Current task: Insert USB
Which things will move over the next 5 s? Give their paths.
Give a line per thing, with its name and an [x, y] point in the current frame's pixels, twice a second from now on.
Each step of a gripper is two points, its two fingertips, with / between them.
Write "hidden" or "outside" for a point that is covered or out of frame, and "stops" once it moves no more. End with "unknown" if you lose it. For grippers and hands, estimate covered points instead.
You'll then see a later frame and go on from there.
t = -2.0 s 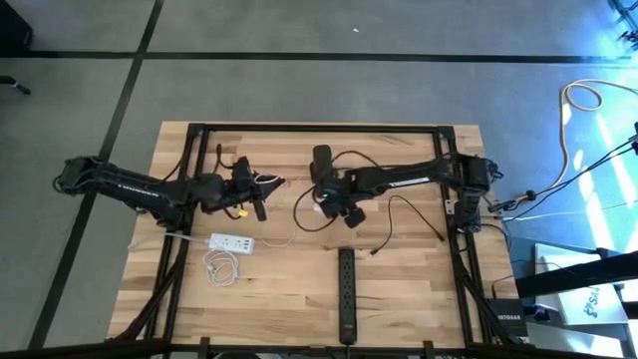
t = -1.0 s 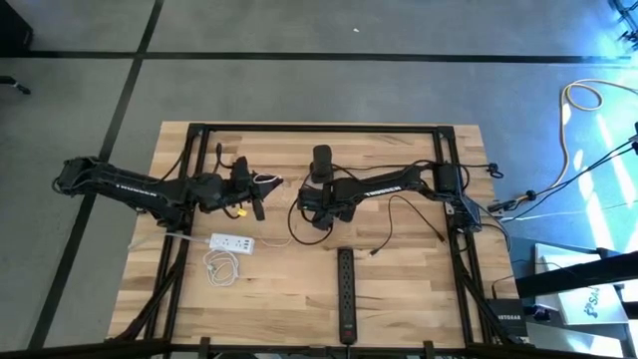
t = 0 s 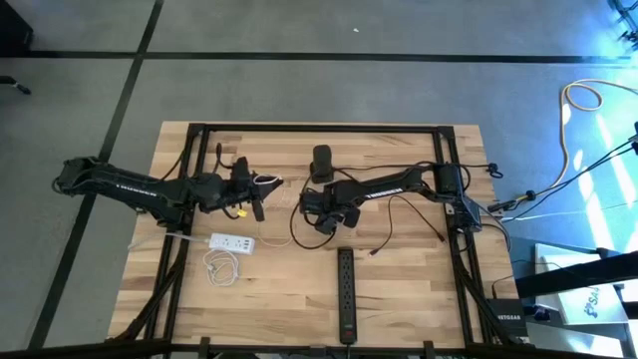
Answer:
white USB charger: hidden hidden hidden hidden [302, 245] [276, 246] [275, 230] [282, 214] stops
robot's left gripper: [283, 180]/[283, 180] [283, 181]/[283, 181] [283, 181]/[283, 181] [283, 181]/[283, 181] [283, 182]/[283, 182] [282, 194]/[282, 194] [282, 204]/[282, 204] stops
robot's right gripper: [331, 214]/[321, 209] [336, 222]/[325, 216] [339, 226]/[330, 220] [334, 230]/[327, 223] [299, 258]/[290, 250] [274, 250]/[268, 239] [274, 237]/[272, 225] [278, 222]/[278, 210] [277, 219]/[277, 207] stops

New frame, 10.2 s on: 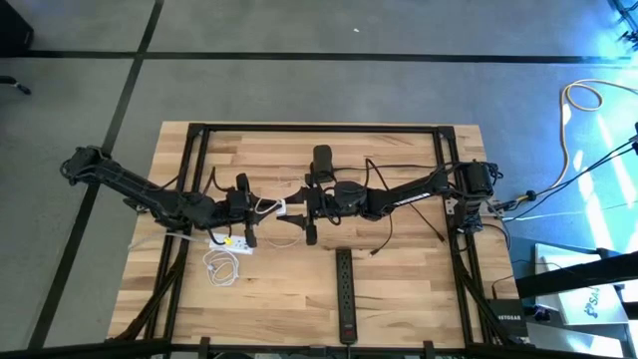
white USB charger: [281, 207] [281, 208] [281, 208] [282, 208] [282, 209] [281, 210] [282, 210] [282, 209] [286, 219] [289, 226] [289, 225]
white USB cable: [278, 211] [278, 212] [278, 212] [278, 212] [278, 213] [278, 213] [279, 213] [280, 213] [282, 224] [284, 237] [287, 241]
robot's left gripper: [282, 205]/[282, 205] [283, 206]/[283, 206] [283, 206]/[283, 206] [282, 208]/[282, 208] [282, 209]/[282, 209] [282, 210]/[282, 210] [282, 208]/[282, 209] [280, 208]/[281, 219] [279, 207]/[281, 218] [284, 219]/[283, 231] [287, 222]/[286, 233]
robot's right gripper: [276, 215]/[277, 203] [276, 215]/[277, 203] [277, 216]/[277, 204] [278, 215]/[278, 203] [278, 215]/[278, 204] [277, 216]/[277, 204] [276, 215]/[277, 203] [279, 215]/[280, 204] [283, 223]/[282, 212] [291, 238]/[286, 227] [287, 232]/[284, 221]

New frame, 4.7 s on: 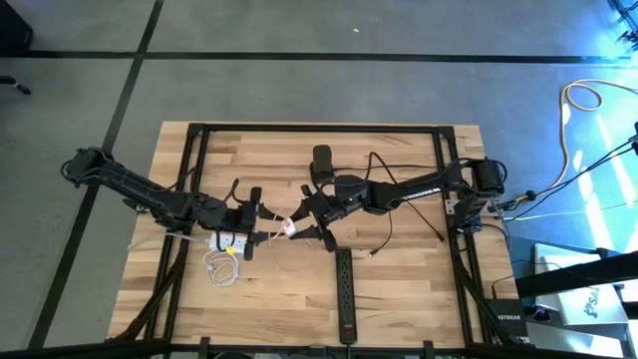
white USB charger: [289, 226] [288, 224] [297, 201] [345, 175] [350, 174] stops
white USB cable: [285, 240] [289, 241] [301, 201] [330, 195] [335, 199] stops
robot's left gripper: [286, 222]/[285, 234] [288, 221]/[287, 233] [288, 217]/[288, 229] [290, 199]/[292, 209] [302, 171]/[306, 182] [308, 157]/[314, 175] [313, 157]/[318, 176] [321, 160]/[326, 178] [323, 155]/[328, 172] stops
robot's right gripper: [288, 235]/[284, 223] [287, 231]/[283, 219] [295, 210]/[293, 198] [339, 182]/[342, 172] [346, 181]/[350, 172] stops

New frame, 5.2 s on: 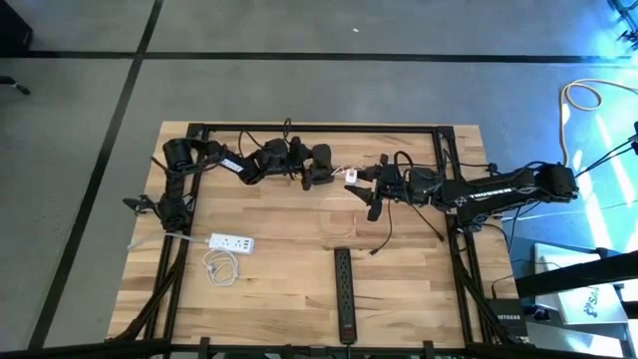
white USB charger: [351, 177] [351, 178] [351, 179] [349, 180] [341, 182] [335, 182] [337, 184] [339, 192] [337, 188] [334, 186] [331, 185]
white USB cable: [337, 201] [337, 201] [337, 202] [338, 204] [339, 207] [340, 208] [339, 210] stops
black power adapter block: [321, 164] [305, 171] [311, 181] [319, 188] stops
robot's left gripper: [324, 157]/[328, 169] [305, 163]/[308, 176] [311, 172]/[312, 186] [323, 181]/[324, 196] [327, 183]/[327, 198] [327, 187]/[327, 202] [327, 184]/[327, 200] [330, 182]/[330, 202] [321, 178]/[321, 201] [309, 169]/[311, 192] [304, 175]/[304, 197]
robot's right gripper: [345, 185]/[348, 175] [345, 186]/[347, 176] [345, 188]/[347, 177] [344, 190]/[346, 179] [338, 191]/[341, 181] [331, 189]/[335, 180] [333, 191]/[337, 181] [335, 199]/[339, 189] [332, 193]/[336, 183] [330, 192]/[334, 182] [327, 192]/[330, 182]

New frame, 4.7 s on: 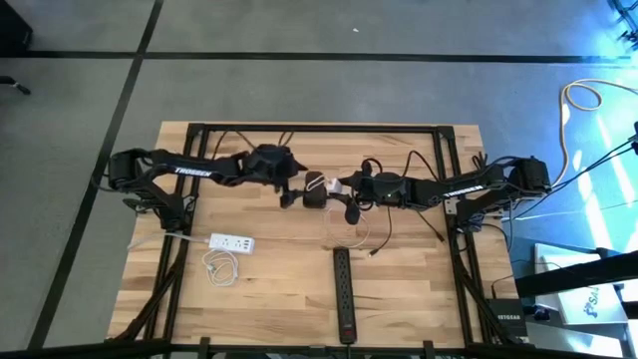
white USB charger: [333, 185] [330, 185] [330, 185] [330, 186] [329, 186] [329, 186] [330, 191] [332, 199] [333, 209] [329, 210] [324, 208]
black power adapter block: [315, 190] [315, 190] [316, 191] [316, 192] [317, 192] [317, 192] [320, 203] [323, 211] [324, 212] [323, 206] [322, 204]
robot's left gripper: [308, 171]/[310, 193] [305, 179]/[306, 200] [317, 188]/[316, 208] [322, 189]/[321, 208] [321, 189]/[321, 204] [321, 190]/[321, 203] [324, 198]/[323, 212] [323, 203]/[323, 215] [322, 199]/[321, 208] [320, 195]/[318, 203] [320, 194]/[318, 202]
robot's right gripper: [330, 192]/[334, 182] [326, 192]/[329, 182] [326, 193]/[328, 182] [326, 193]/[328, 182] [326, 193]/[328, 182] [325, 194]/[328, 183] [328, 198]/[328, 187] [329, 208]/[328, 197] [330, 218]/[330, 207] [328, 226]/[325, 214] [319, 213]/[317, 202]

